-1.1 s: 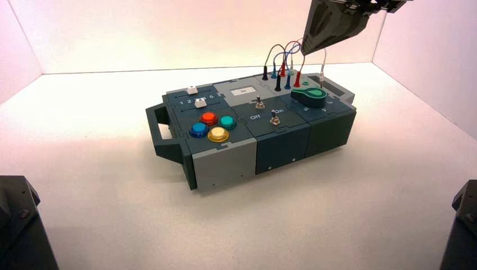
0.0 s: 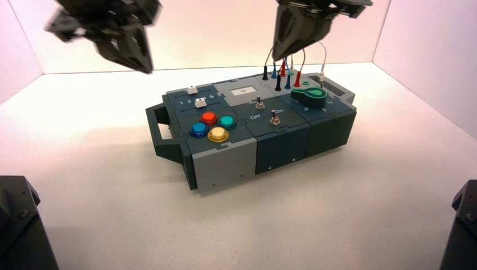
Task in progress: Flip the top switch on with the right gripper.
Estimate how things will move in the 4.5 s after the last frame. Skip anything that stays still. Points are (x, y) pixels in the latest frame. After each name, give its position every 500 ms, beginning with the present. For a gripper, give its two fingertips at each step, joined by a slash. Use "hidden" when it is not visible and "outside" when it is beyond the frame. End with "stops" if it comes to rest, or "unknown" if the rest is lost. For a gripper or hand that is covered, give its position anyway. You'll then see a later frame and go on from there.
robot's left gripper: (290, 26)/(290, 26) (281, 49)/(281, 49) stops
robot's right gripper: (276, 51)/(276, 51) (266, 52)/(266, 52) (259, 49)/(260, 49) (259, 73)/(259, 73) (254, 99)/(254, 99) (245, 95)/(245, 95) (246, 100)/(246, 100) (251, 97)/(251, 97) (252, 97)/(252, 97) (259, 96)/(259, 96)

